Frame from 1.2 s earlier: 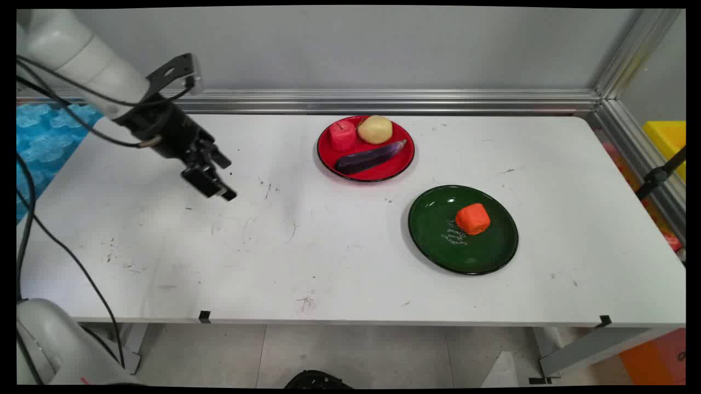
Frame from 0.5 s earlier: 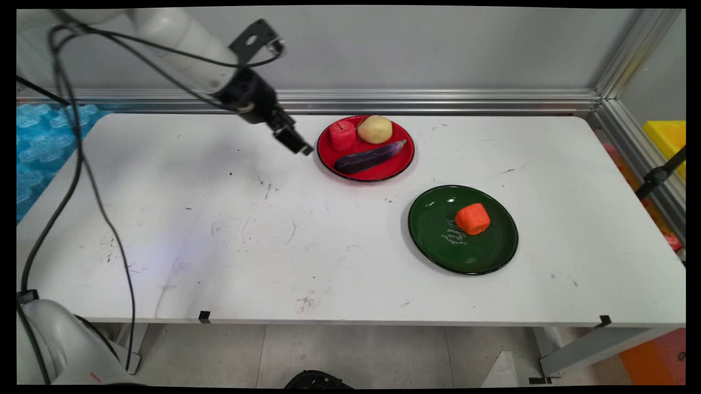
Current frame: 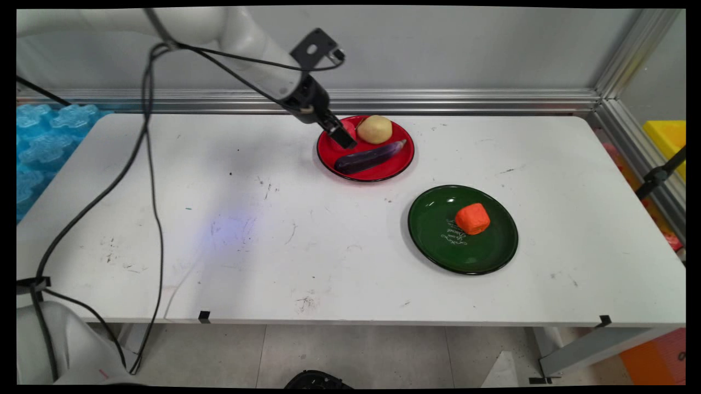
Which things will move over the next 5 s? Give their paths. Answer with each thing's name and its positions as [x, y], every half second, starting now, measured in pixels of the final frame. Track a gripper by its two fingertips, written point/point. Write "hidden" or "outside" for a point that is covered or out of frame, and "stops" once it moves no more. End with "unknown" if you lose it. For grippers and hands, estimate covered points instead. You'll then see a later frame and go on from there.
purple eggplant: [370, 158] [370, 158] [370, 158] [369, 156] [368, 152] [365, 140] [360, 138] [354, 161] [350, 190] [345, 209] [347, 217]
black robot gripper: [353, 146]/[332, 118] [369, 153]/[348, 127] [384, 161]/[364, 136] [384, 161]/[368, 143] [379, 155]/[370, 145] [375, 144]/[367, 134] [369, 146]/[364, 133] [359, 172]/[359, 157] [352, 202]/[356, 187] [347, 222]/[352, 208] [349, 232]/[357, 210]

